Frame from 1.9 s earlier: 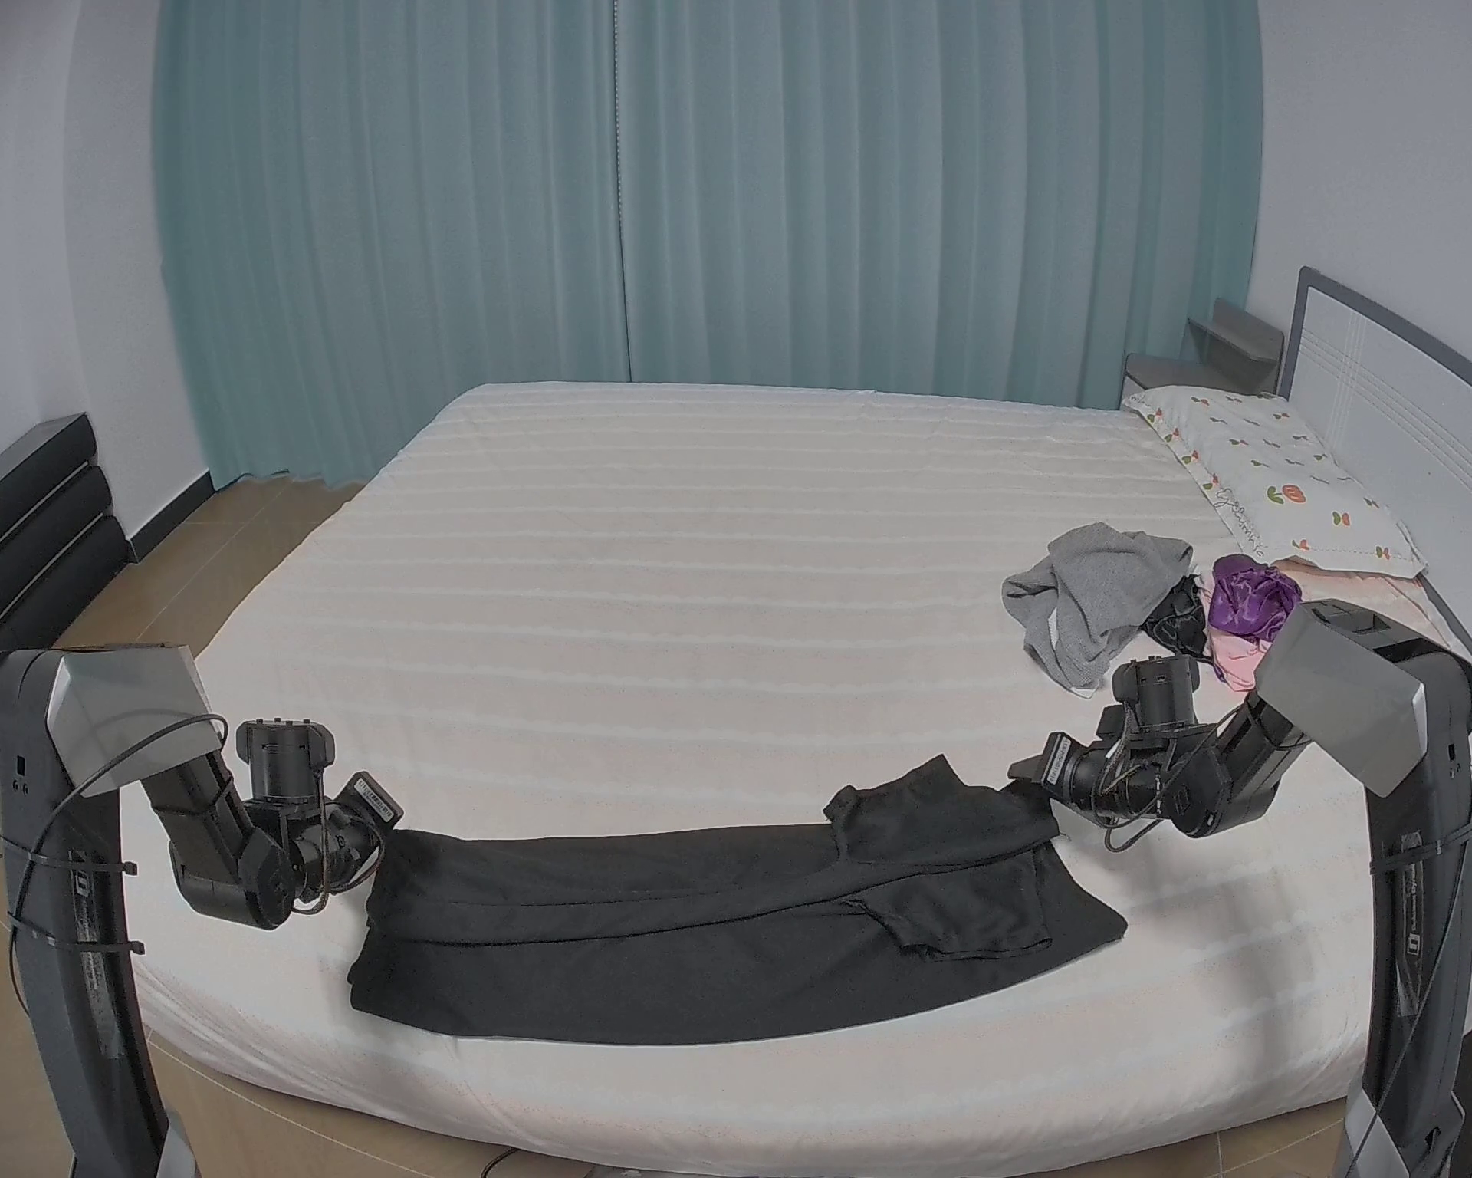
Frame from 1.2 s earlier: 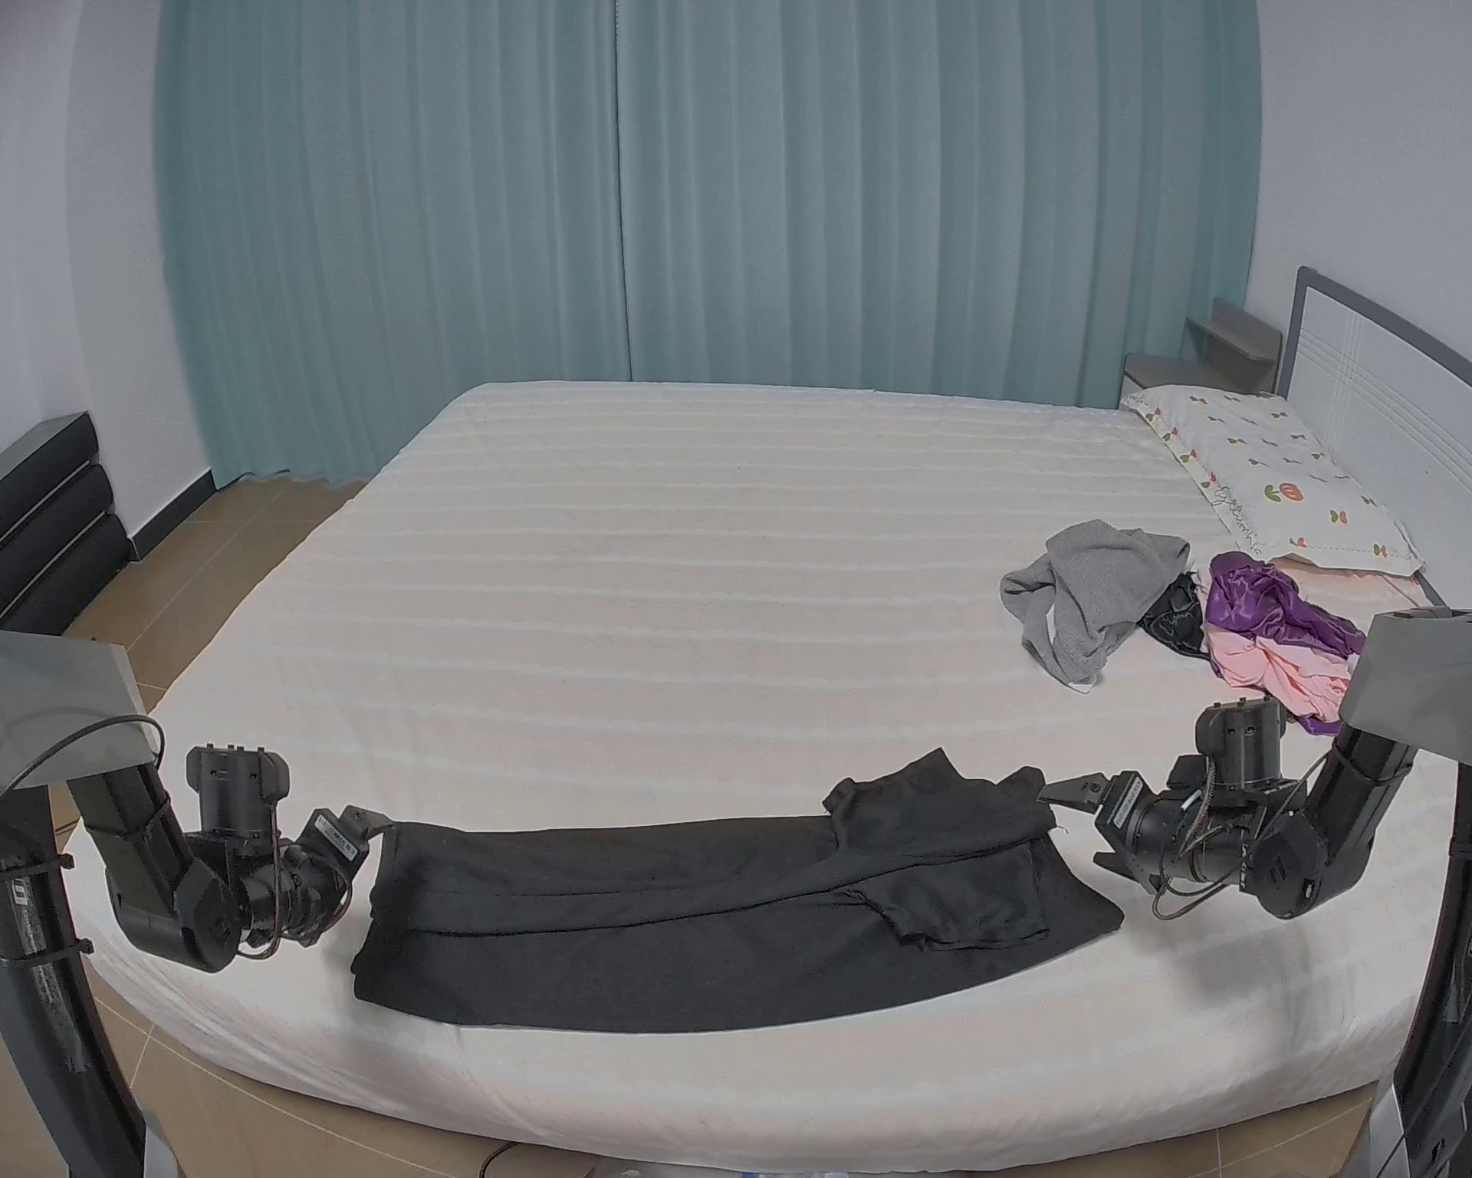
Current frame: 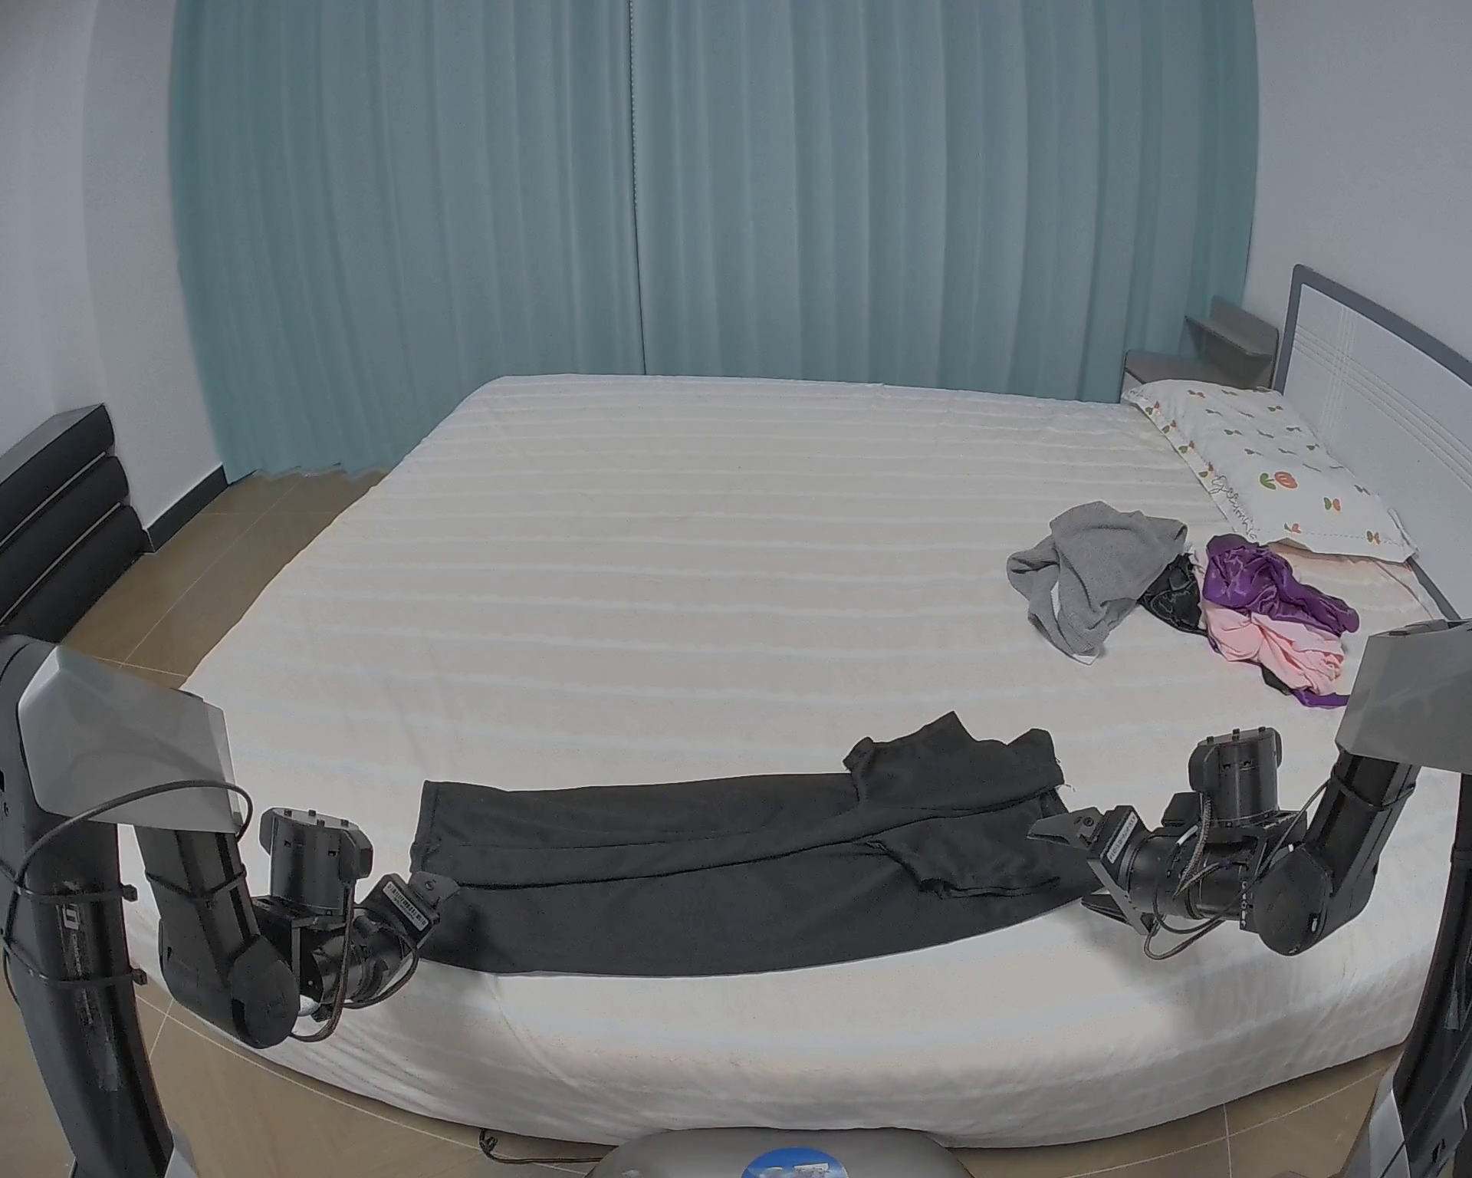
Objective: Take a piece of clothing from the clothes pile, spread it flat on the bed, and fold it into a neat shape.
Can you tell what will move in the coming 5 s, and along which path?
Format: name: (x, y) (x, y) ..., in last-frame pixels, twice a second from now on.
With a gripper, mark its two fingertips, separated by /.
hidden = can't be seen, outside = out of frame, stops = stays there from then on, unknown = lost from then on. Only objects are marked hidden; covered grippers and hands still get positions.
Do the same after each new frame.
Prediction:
black short-sleeved garment: (764, 858) (749, 860) (734, 863) (731, 863) (726, 863) (721, 862) (726, 867) (733, 898) (730, 920) stops
robot's left gripper: (392, 960)/(452, 891) (388, 979)/(451, 910) (370, 968)/(433, 903) (383, 931)/(391, 922) (380, 920)/(384, 916) (378, 920)/(381, 916) (356, 892)/(359, 888) (344, 932)/(348, 928) (337, 991)/(387, 953) (317, 951)/(379, 890) (342, 863)/(406, 805)
robot's right gripper: (1035, 833)/(1086, 899) (1036, 840)/(1089, 906) (1031, 850)/(1085, 914) (1021, 858)/(1082, 918) (991, 852)/(1059, 907) (1015, 877)/(1021, 881) (1043, 887)/(1047, 891) (1055, 965)/(1060, 969) (1033, 987)/(1071, 1007) (1062, 880)/(1130, 934) (1064, 849)/(1127, 907)

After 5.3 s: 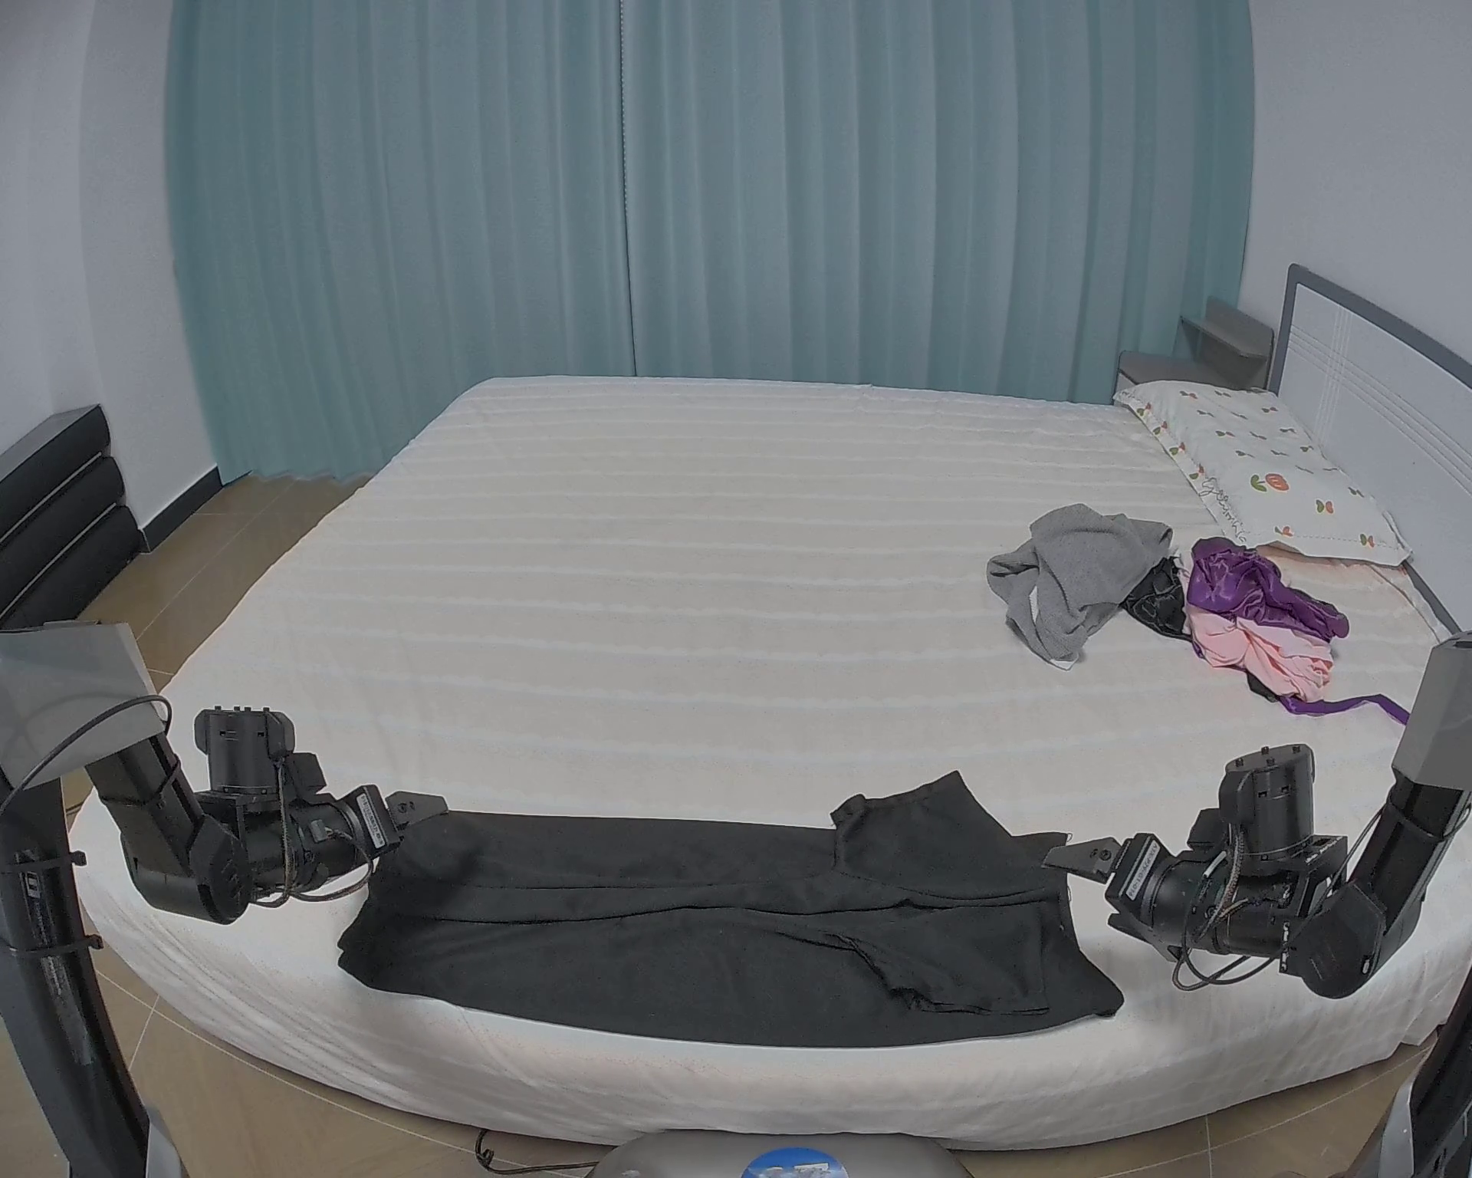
robot's left gripper: (373, 843)/(441, 806) (376, 863)/(443, 828) (402, 849)/(409, 846) (393, 825)/(396, 823) (385, 794)/(388, 791) (383, 790)/(386, 787) (376, 785)/(380, 782) (367, 740)/(370, 736) (375, 743)/(378, 739) (382, 785)/(384, 781) (361, 860)/(417, 806)
robot's right gripper: (1051, 860)/(1113, 919) (1045, 874)/(1108, 931) (1044, 876)/(1106, 933) (1039, 855)/(1101, 913) (1004, 840)/(1072, 898) (994, 851)/(1057, 901) (1039, 856)/(1043, 859) (1045, 772)/(1048, 776) (1031, 734)/(1034, 738) (1035, 758)/(1038, 762) (1042, 799)/(1045, 803)

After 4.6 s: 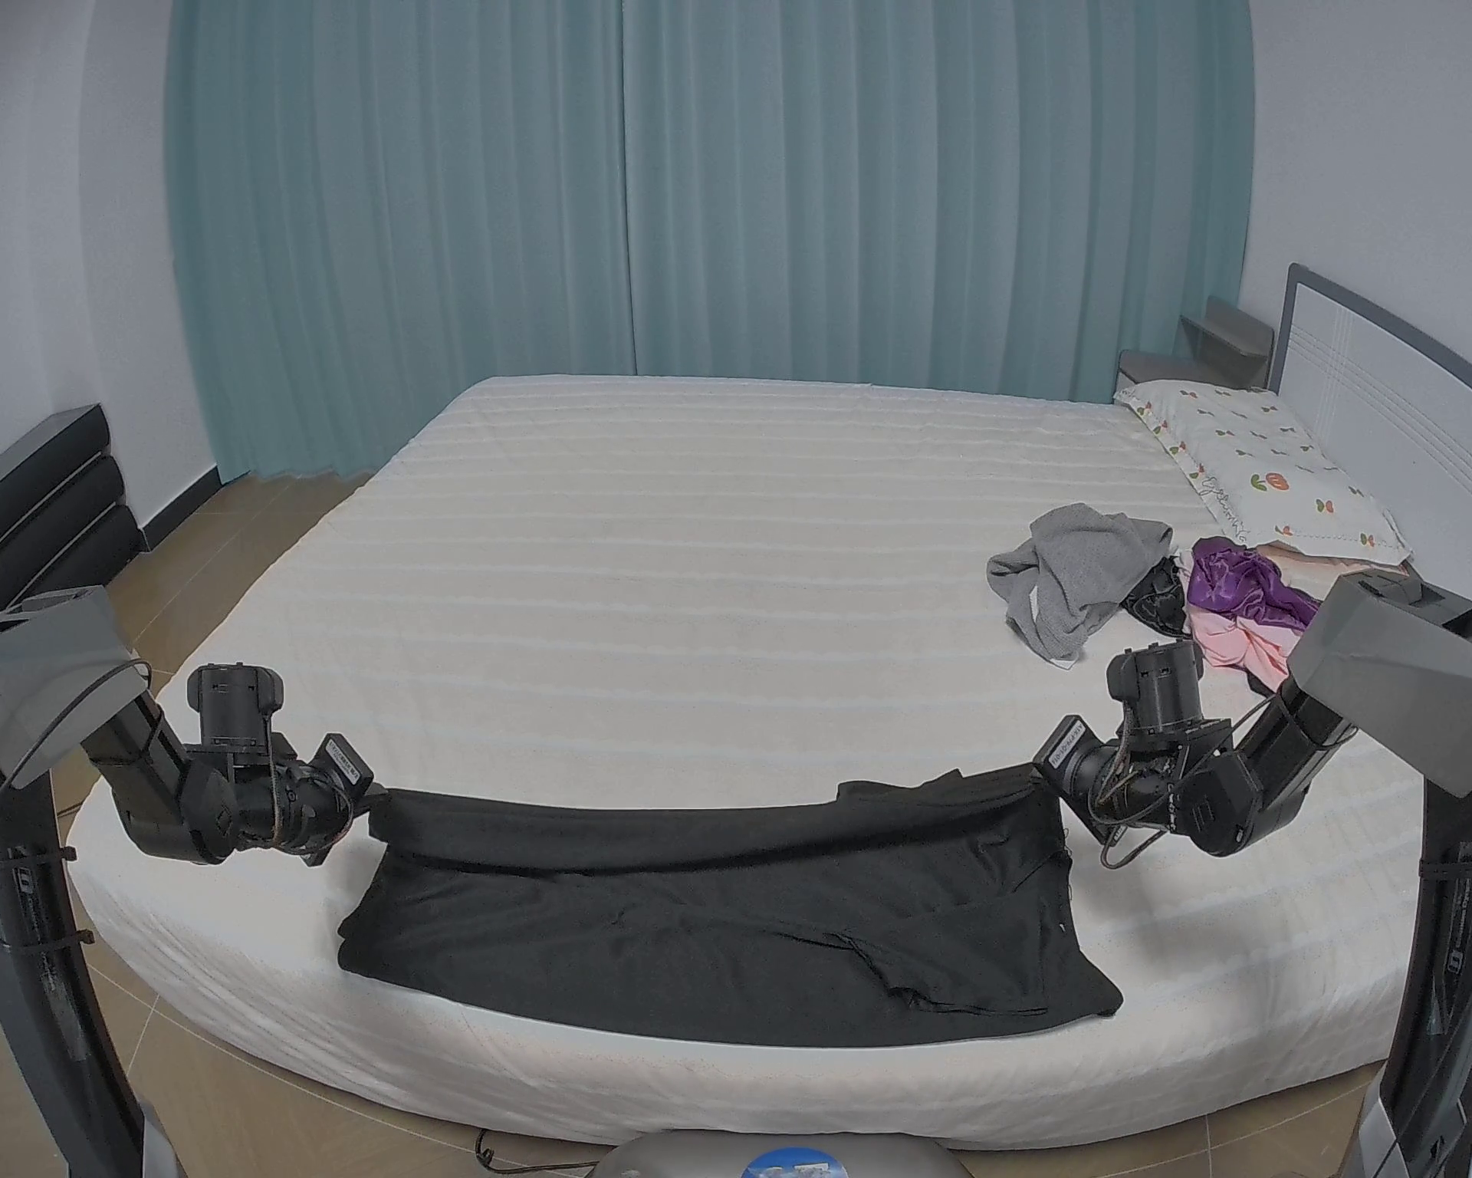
black short-sleeved garment: (729, 911) (731, 914) (731, 916) (731, 916) (730, 914) (725, 882) (720, 856) (722, 882) (723, 906) stops
robot's left gripper: (382, 798)/(385, 794) (363, 865)/(424, 811) (387, 865)/(448, 828) (394, 855)/(453, 825) (407, 849)/(410, 847) (385, 773)/(388, 769) (377, 698)/(379, 693) (387, 742)/(389, 737) (379, 781)/(382, 777) (358, 835)/(406, 773) (358, 801)/(413, 739)
robot's right gripper: (1037, 776)/(1041, 780) (1041, 800)/(1045, 803) (1036, 803)/(1039, 806) (1035, 802)/(1038, 806) (1038, 793)/(1041, 797) (1042, 758)/(1046, 762) (1030, 697)/(1033, 701) (1028, 742)/(1031, 746) (1036, 824)/(1039, 827) (1005, 824)/(1062, 864) (1016, 777)/(1079, 828)

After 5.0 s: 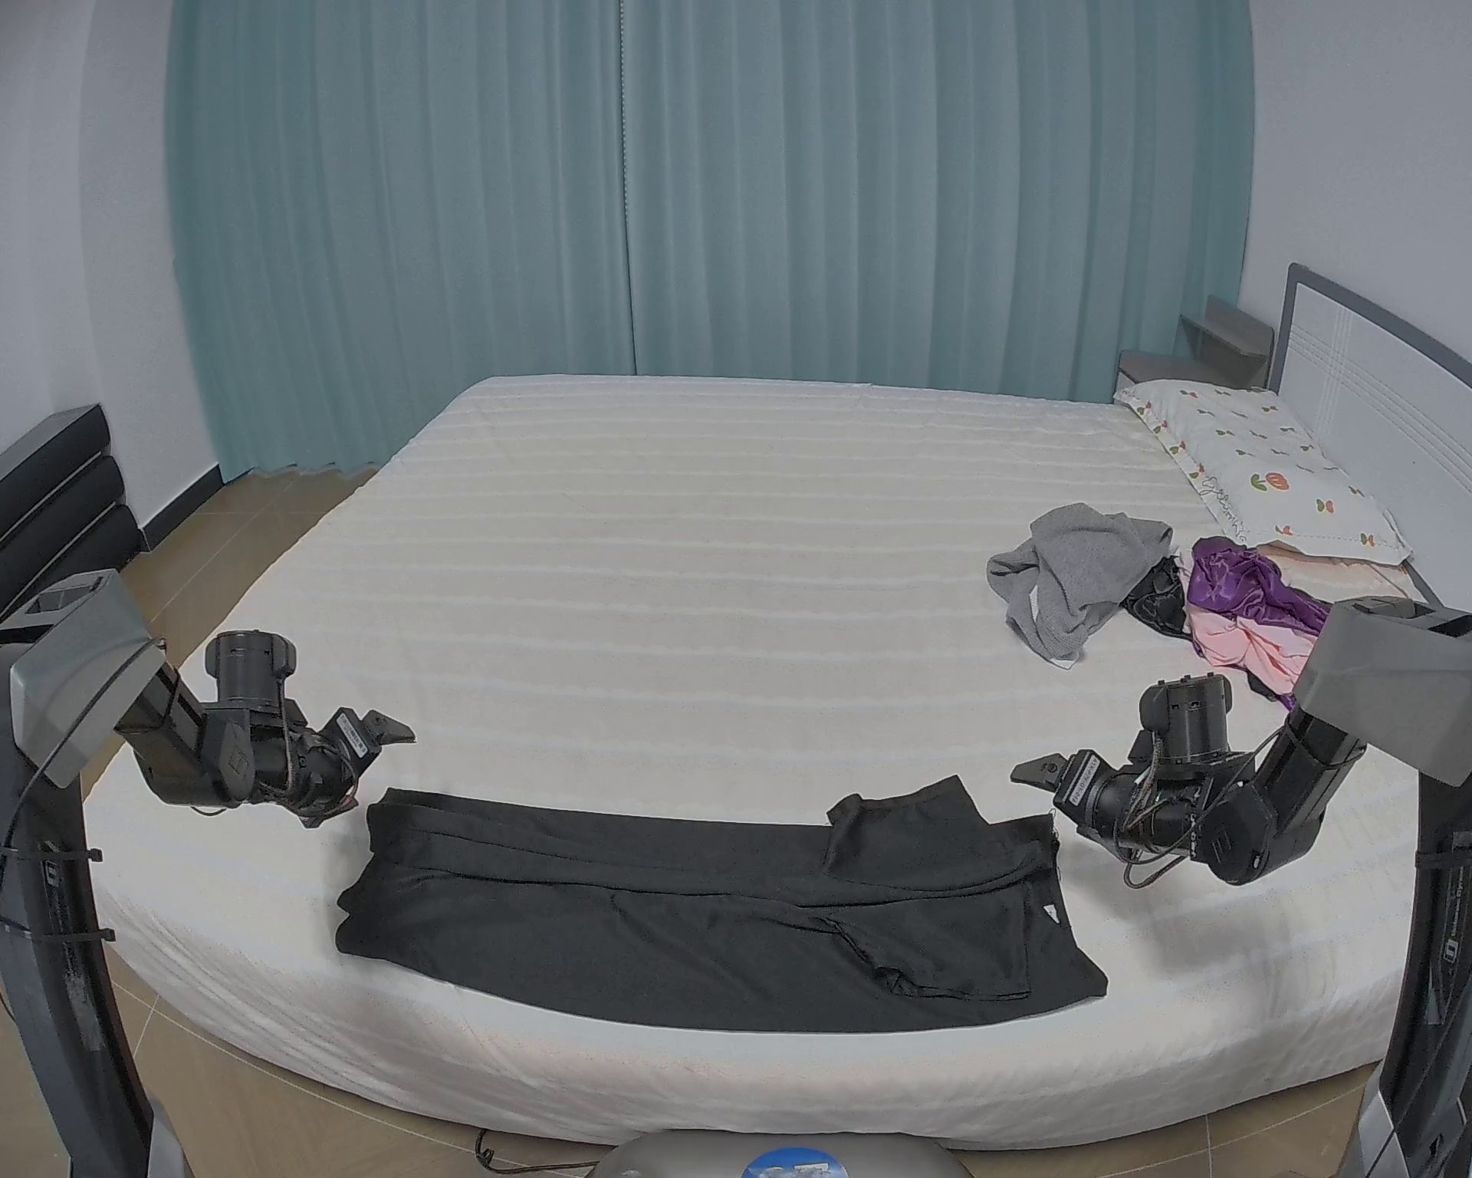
black short-sleeved garment: (725, 911) (725, 911) (725, 911) (725, 906) (725, 892) (725, 882) stops
robot's left gripper: (358, 801)/(413, 739) (404, 793)/(410, 787) (397, 798)/(400, 795) (356, 823)/(410, 762) (330, 881)/(380, 812) (327, 900)/(388, 845) (343, 899)/(395, 858) (355, 901)/(359, 899) (341, 909)/(344, 906) (314, 915)/(372, 856) (328, 837)/(385, 776)
robot's right gripper: (1016, 777)/(1079, 828) (1006, 814)/(1044, 842) (1043, 816)/(1047, 819) (1026, 798)/(1091, 848) (1056, 800)/(1106, 864) (1054, 816)/(1099, 886) stops

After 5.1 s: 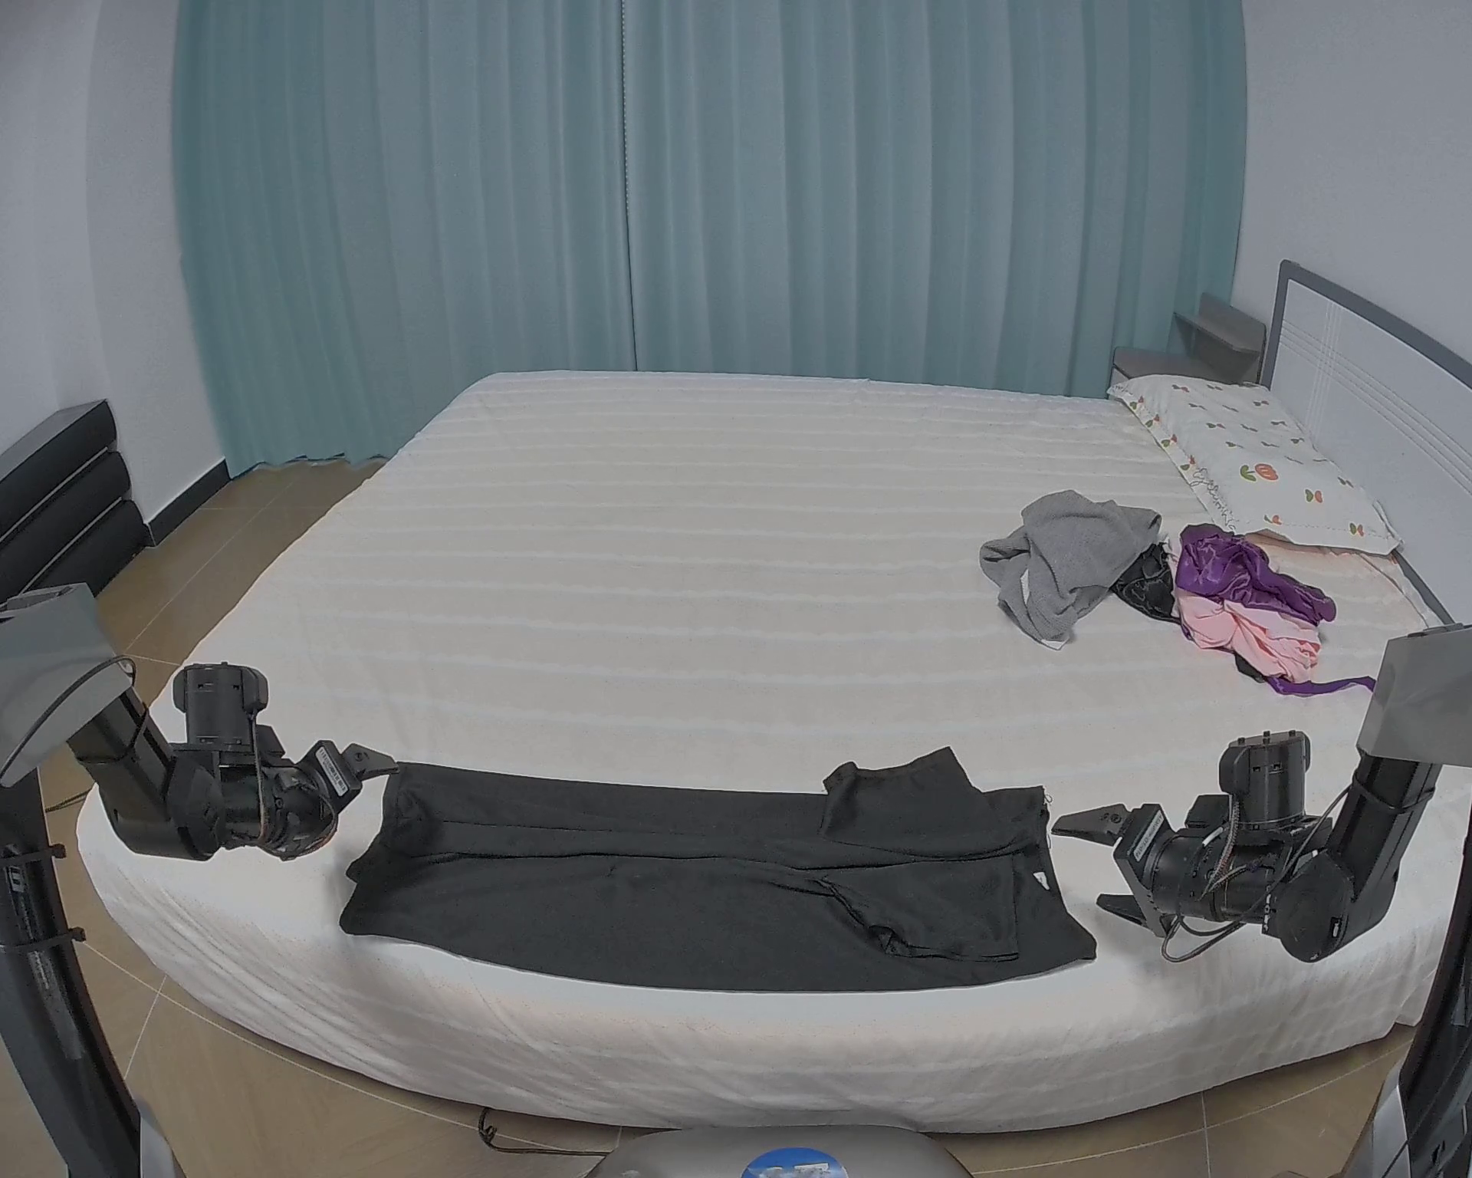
black short-sleeved garment: (722, 877) (722, 877) (722, 877) (722, 877) (722, 877) (722, 876) (722, 874) (722, 874) (721, 855) (709, 845) (667, 848)
robot's left gripper: (334, 828)/(393, 770) (380, 818)/(449, 785) (383, 834)/(456, 812) (407, 836)/(436, 828) (418, 833)/(424, 830) (417, 824)/(423, 821) (418, 809)/(424, 805) (423, 804)/(429, 800) (423, 796)/(428, 792) (437, 773)/(443, 768) (455, 754)/(461, 749)

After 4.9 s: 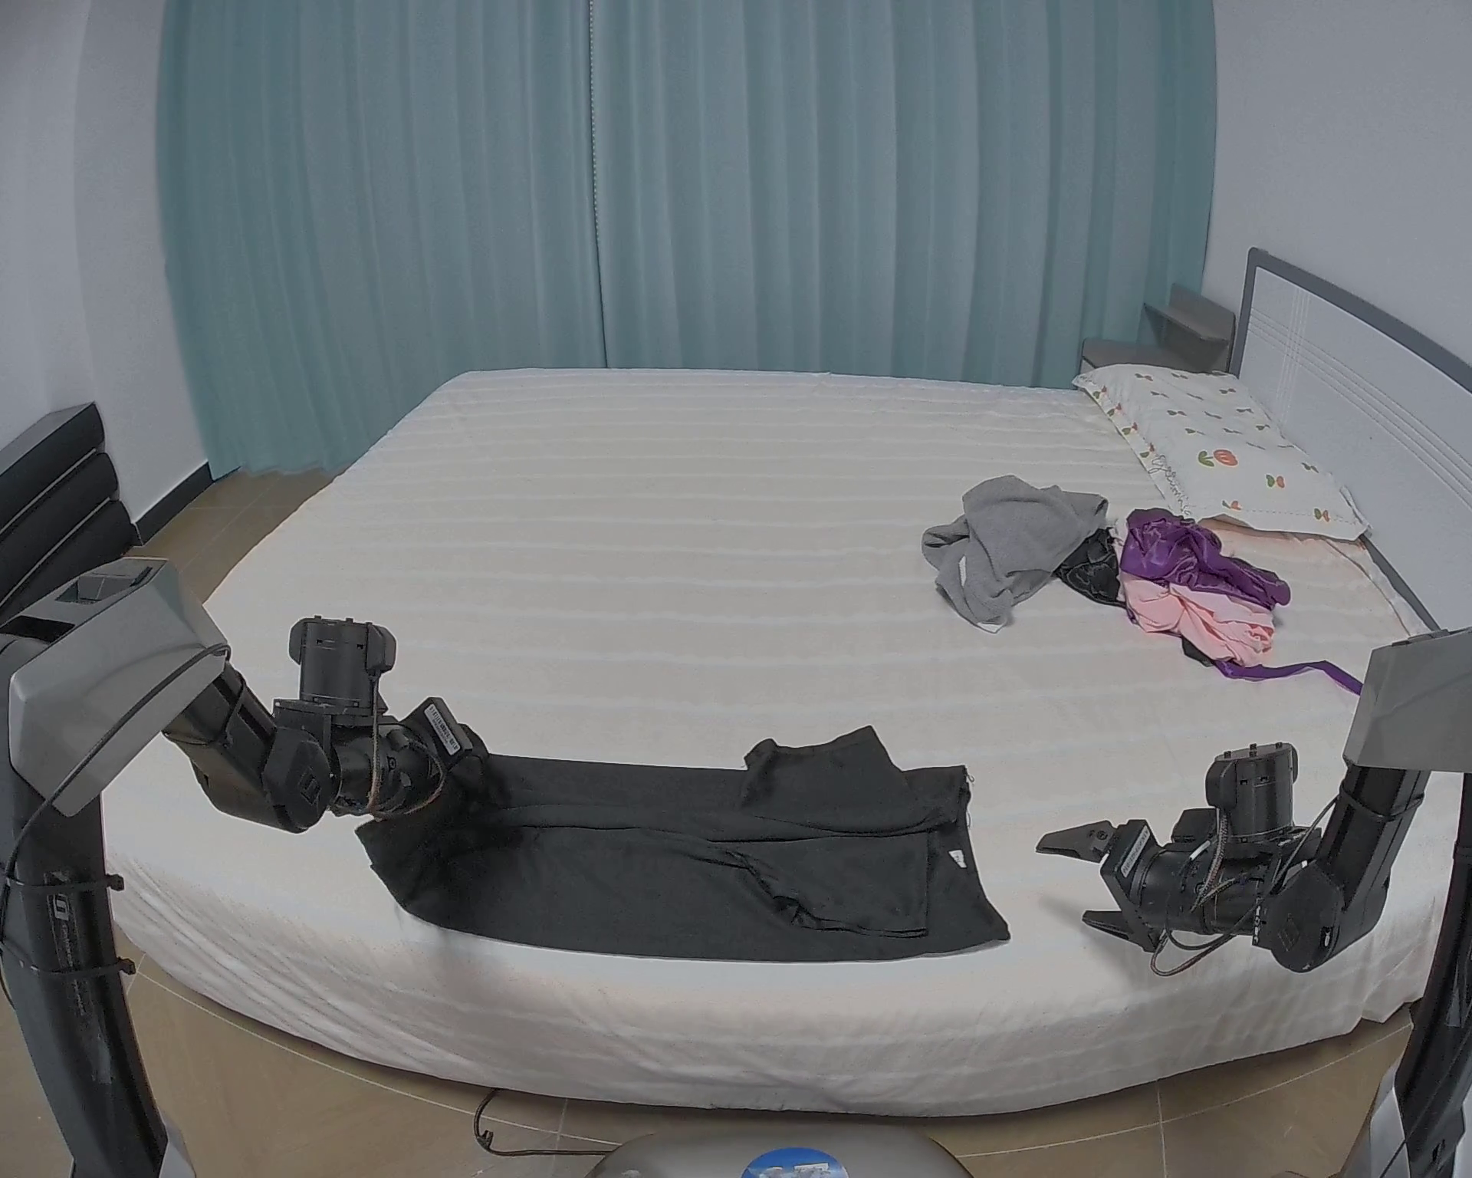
black short-sleeved garment: (676, 847) (630, 853) (584, 859) (538, 865) (548, 865) (564, 865) (589, 865) (682, 866) (763, 871) (794, 877) (796, 877)
robot's left gripper: (451, 759)/(458, 754) (495, 735)/(503, 730) (581, 725)/(590, 720) (618, 751)/(643, 738) (560, 777)/(652, 725) (492, 815)/(559, 736) (459, 832)/(510, 744) (456, 843)/(507, 757) stops
robot's right gripper: (1044, 846)/(1089, 914) (1043, 846)/(1088, 915) (1041, 846)/(1086, 915) (1039, 850)/(1084, 917) (1037, 852)/(1083, 919) (1037, 852)/(1083, 919) (1028, 849)/(1075, 916) (977, 860)/(1035, 915) (921, 871)/(1000, 901) (909, 883)/(989, 900) (971, 892)/(976, 893)

